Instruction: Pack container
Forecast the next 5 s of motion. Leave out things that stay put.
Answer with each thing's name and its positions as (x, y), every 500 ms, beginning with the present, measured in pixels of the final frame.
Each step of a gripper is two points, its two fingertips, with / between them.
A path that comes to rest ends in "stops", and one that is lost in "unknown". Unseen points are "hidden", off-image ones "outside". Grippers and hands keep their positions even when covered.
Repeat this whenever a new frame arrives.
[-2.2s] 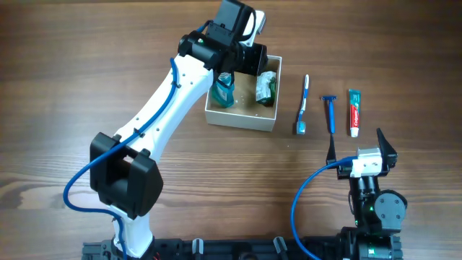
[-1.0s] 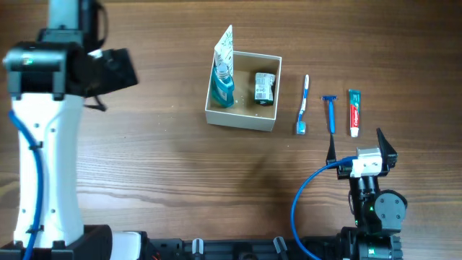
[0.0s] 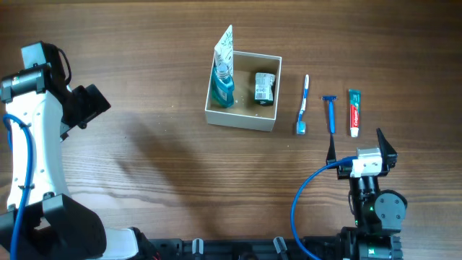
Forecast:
robot's right gripper: (334, 135)/(376, 129) (334, 135)/(376, 129) (314, 142)/(352, 128) (330, 139)/(382, 122) (340, 59)/(388, 40) (334, 77)/(371, 75) (342, 102)/(377, 106) (338, 120)/(371, 121) (340, 117)/(372, 118) (344, 115)/(367, 116) (356, 113)/(357, 113)

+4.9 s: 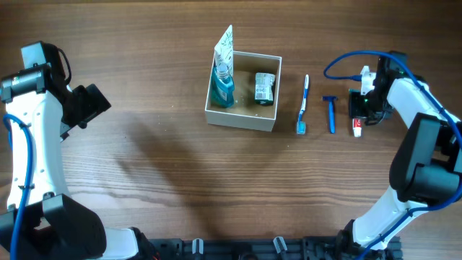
red and green toothpaste tube: (356, 113) (331, 75) (306, 52) (280, 69) (254, 85) (239, 95) stops
blue razor: (331, 113) (331, 113) (331, 113) (331, 113) (331, 113) (331, 113) (331, 113) (331, 113) (331, 113) (331, 114) (329, 88)
robot's right gripper: (355, 114)/(356, 114) (363, 80)/(364, 80) (281, 56)/(282, 56) (259, 67)/(265, 68) (266, 62)/(285, 67) (324, 81)/(344, 85) (329, 117)/(354, 118) (323, 110)/(348, 108) (320, 110)/(345, 109) (327, 112)/(336, 111) (333, 94)/(334, 94)

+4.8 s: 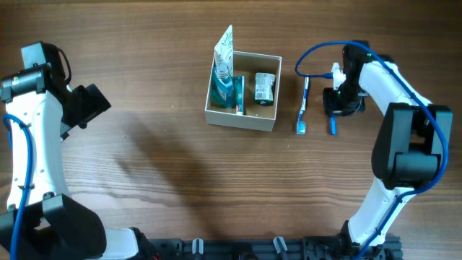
blue razor: (332, 115) (307, 68) (257, 70) (247, 101) stops
blue and white toothbrush: (303, 105) (303, 105) (303, 105) (303, 105) (303, 105) (303, 105) (303, 105) (303, 105) (305, 107) (303, 88) (277, 83)
robot's right gripper: (332, 113)/(333, 113) (306, 46)/(307, 46) (249, 63)/(261, 64) (277, 58)/(302, 62) (305, 69)/(330, 73) (303, 87)/(327, 89) (300, 84)/(323, 86) (298, 92)/(321, 94) (307, 93)/(308, 93) (308, 74)/(309, 74) (271, 48)/(271, 48)

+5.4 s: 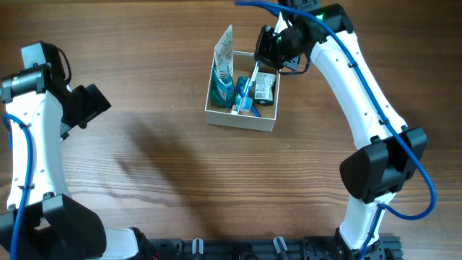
blue and white toothbrush: (252, 85) (247, 92) stops
robot's right gripper: (260, 59)/(260, 59) (254, 54)/(272, 68) (296, 41)/(329, 61) (354, 57)/(401, 70) (389, 75)/(441, 99) (385, 80)/(436, 104) (370, 69)/(420, 86) (362, 85)/(410, 94) (343, 110)/(384, 116) (345, 120)/(385, 125) (344, 126)/(384, 130)

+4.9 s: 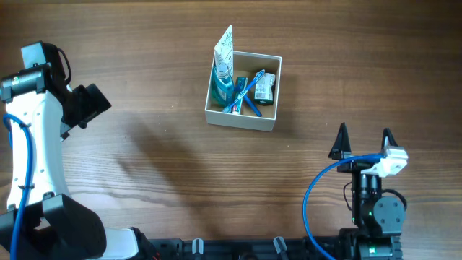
robot's left gripper: (70, 132)/(103, 110) (70, 132)/(103, 110) (70, 132)/(103, 110) (70, 132)/(103, 110) (70, 132)/(103, 110) (71, 130)/(104, 108) (70, 110)/(106, 92) (107, 130)/(143, 126) (119, 134)/(156, 134) (120, 136)/(157, 137) (120, 138)/(157, 138)

